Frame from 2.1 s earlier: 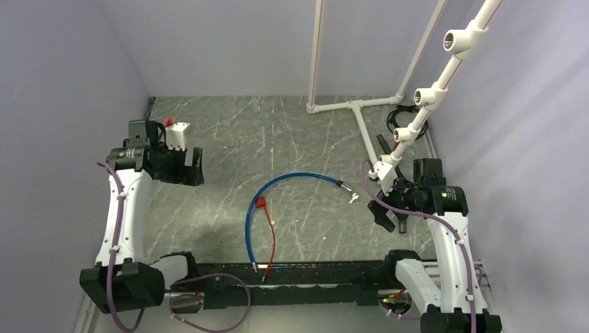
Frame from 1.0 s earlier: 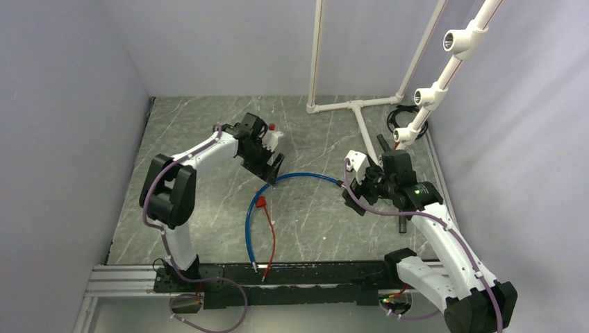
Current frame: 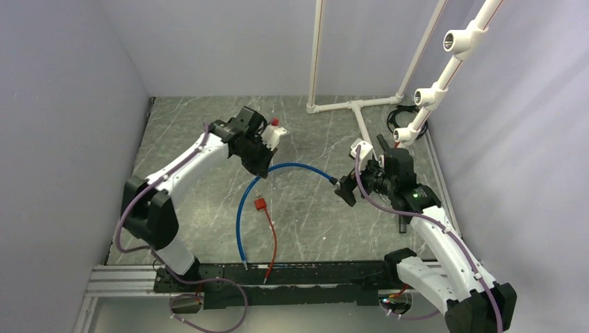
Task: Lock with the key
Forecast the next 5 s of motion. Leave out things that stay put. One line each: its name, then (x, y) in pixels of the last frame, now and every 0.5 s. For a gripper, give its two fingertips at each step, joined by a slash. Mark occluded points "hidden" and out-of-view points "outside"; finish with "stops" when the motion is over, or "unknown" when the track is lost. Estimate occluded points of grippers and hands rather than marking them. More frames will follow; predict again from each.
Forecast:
blue cable lock: (273, 198) (259, 183) (258, 170) (261, 165) (263, 163) (263, 161) (266, 153) (274, 129) (271, 131) stops
silver keys: hidden (314, 207) (321, 195) (326, 188) (327, 182) (328, 177) (325, 166) (323, 152) (321, 152) (321, 153) (318, 157)
robot's left gripper: (266, 176)/(266, 176) (252, 160)/(252, 160) (249, 148)/(249, 148) (252, 143)/(252, 143) (252, 141)/(252, 141) (251, 140)/(252, 140) (240, 138)/(242, 140) (223, 130)/(239, 150) (240, 169)/(233, 196) (250, 176)/(235, 193) (250, 179)/(240, 188)
robot's right gripper: (335, 191)/(352, 171) (329, 186)/(344, 166) (314, 186)/(329, 167) (308, 173)/(321, 159) (312, 162)/(319, 156) (312, 155)/(316, 153) (310, 140)/(314, 138) (311, 125)/(315, 123) (309, 123)/(313, 121) (307, 124)/(311, 122) (305, 126)/(309, 124)

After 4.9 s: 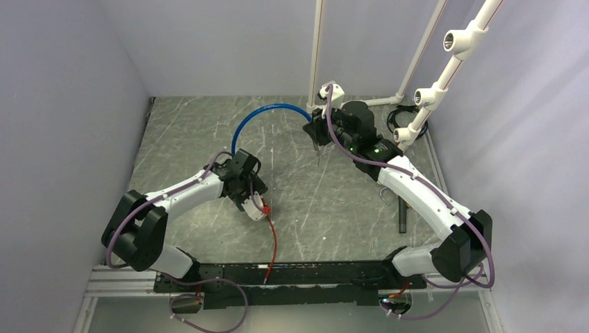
blue cable lock: (269, 133) (264, 125) (264, 114) (266, 116) (267, 118) (269, 120) (270, 120) (271, 127) (270, 126) (265, 121) (267, 107)
silver keys: (318, 156) (315, 158) (310, 150) (305, 155) (303, 162) (303, 166) (304, 171) (305, 180) (302, 180) (297, 176) (292, 164)
robot's left gripper: (252, 177)/(239, 188) (252, 165)/(251, 166) (263, 156)/(264, 158) (274, 156)/(274, 158) (279, 157)/(280, 158) (282, 158)/(283, 160) (283, 159)/(283, 161) (287, 162)/(288, 164) (288, 163)/(288, 165) (288, 144)/(290, 159) (266, 130)/(276, 158)
robot's right gripper: (305, 126)/(309, 124) (304, 125)/(308, 124) (307, 119)/(311, 119) (300, 124)/(303, 124) (297, 132)/(300, 132) (296, 134)/(299, 134) (296, 137)/(299, 137) (294, 144)/(298, 145) (295, 146)/(298, 147) (289, 139)/(291, 140) (287, 134)/(289, 134)

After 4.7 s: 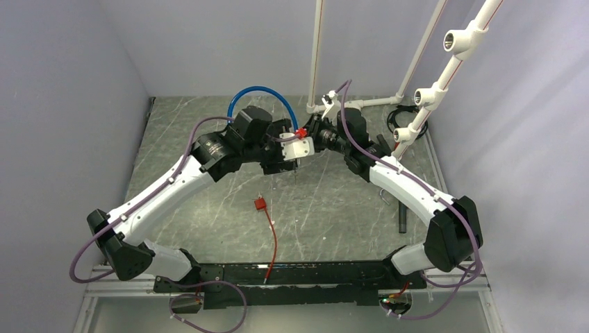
blue cable lock: (263, 119) (270, 98) (276, 78) (273, 74) (268, 73) (261, 74) (262, 74) (264, 72) (261, 69) stops
silver keys: (295, 175) (290, 155) (283, 136) (276, 131) (269, 129) (264, 131) stops
robot's left gripper: (283, 136)/(287, 161) (256, 122)/(271, 151) (197, 132)/(221, 134) (228, 134)/(241, 137) (243, 133)/(251, 137) (252, 128)/(261, 133) (254, 128)/(262, 132) (260, 129)/(262, 130) (262, 128)/(262, 128) (260, 131)/(261, 130) (254, 128)/(256, 129)
robot's right gripper: (287, 138)/(290, 139) (287, 128)/(289, 129) (289, 105)/(291, 108) (281, 100)/(283, 103) (274, 100)/(275, 103) (268, 101)/(270, 104) (268, 101)/(269, 104) (267, 101)/(269, 104) (266, 97)/(267, 100) (265, 95)/(265, 97) (267, 92)/(267, 95)

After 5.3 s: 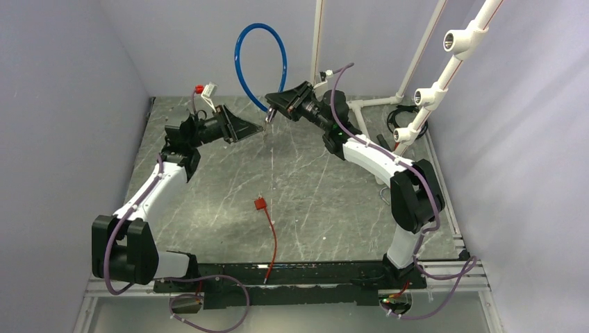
blue cable lock: (260, 69) (261, 69) (261, 69) (261, 68) (256, 73) (254, 80) (257, 79) (270, 63) (257, 94) (247, 120) (251, 123)
silver keys: (264, 129) (265, 129) (267, 130) (268, 128) (267, 133) (267, 139) (270, 150) (262, 163) (232, 157) (212, 150) (224, 142)
robot's left gripper: (259, 127)/(262, 127) (263, 126)/(266, 126) (266, 128)/(267, 128) (268, 127)/(268, 127) (267, 132)/(267, 132) (267, 139)/(267, 139) (268, 147)/(268, 147) (267, 168)/(267, 168) (228, 157)/(228, 157) (206, 147)/(206, 147) (216, 146)/(216, 146)
robot's right gripper: (267, 96)/(268, 98) (268, 96)/(269, 98) (268, 96)/(269, 98) (268, 95)/(269, 98) (268, 97)/(269, 100) (267, 103)/(268, 105) (267, 104)/(268, 106) (282, 80)/(283, 82) (275, 116)/(276, 118) (268, 135)/(271, 136) (276, 129)/(279, 129)

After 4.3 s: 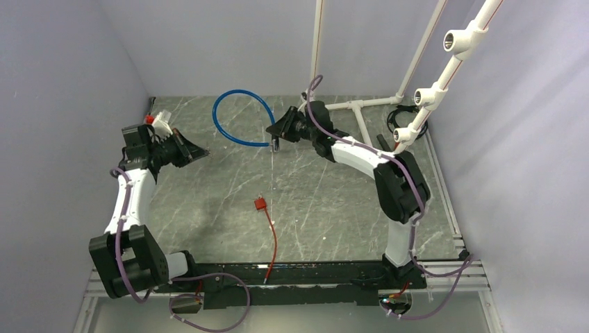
blue cable lock: (246, 120) (250, 122) (254, 124) (258, 126) stops
silver keys: (208, 153) (220, 145) (232, 137) (244, 128) (253, 126) (256, 132) stops
robot's left gripper: (208, 152)/(208, 152) (209, 147)/(209, 147) (224, 136)/(224, 136) (238, 117)/(238, 117) (255, 125)/(255, 125) (248, 129)/(259, 130) (249, 157)/(251, 175) (260, 183)/(250, 204) (267, 197)/(251, 210) (267, 197)/(254, 206) (261, 205)/(256, 209)
robot's right gripper: (268, 129)/(271, 131) (272, 133)/(275, 134) (278, 119)/(286, 121) (274, 122)/(291, 125) (274, 138)/(288, 134) (282, 148)/(296, 142) (293, 162)/(307, 154) (298, 167)/(313, 159) (303, 168)/(317, 161) stops

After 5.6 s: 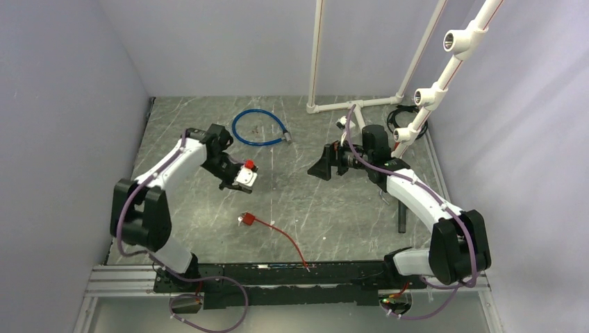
red cable lock: (274, 235) (274, 235) (275, 230) (276, 211) (277, 192) (277, 170) (279, 150) (280, 130) (283, 129) (289, 135) (287, 162)
robot's left gripper: (251, 193)/(251, 194) (255, 212)/(246, 229) (254, 215)/(245, 232) (250, 220)/(247, 226) (253, 207)/(252, 214) (251, 187)/(252, 192) (261, 167)/(263, 169) (266, 161)/(267, 164) (267, 160)/(268, 163) (215, 138)/(227, 144) (239, 145)/(247, 148)
robot's right gripper: (308, 170)/(323, 162) (310, 176)/(325, 168) (311, 176)/(325, 167) (311, 177)/(326, 169) (314, 177)/(328, 168) (331, 166)/(346, 162) (302, 158)/(311, 154) (274, 143)/(281, 139) (267, 137)/(267, 137) (288, 144)/(288, 144) (301, 168)/(301, 167)

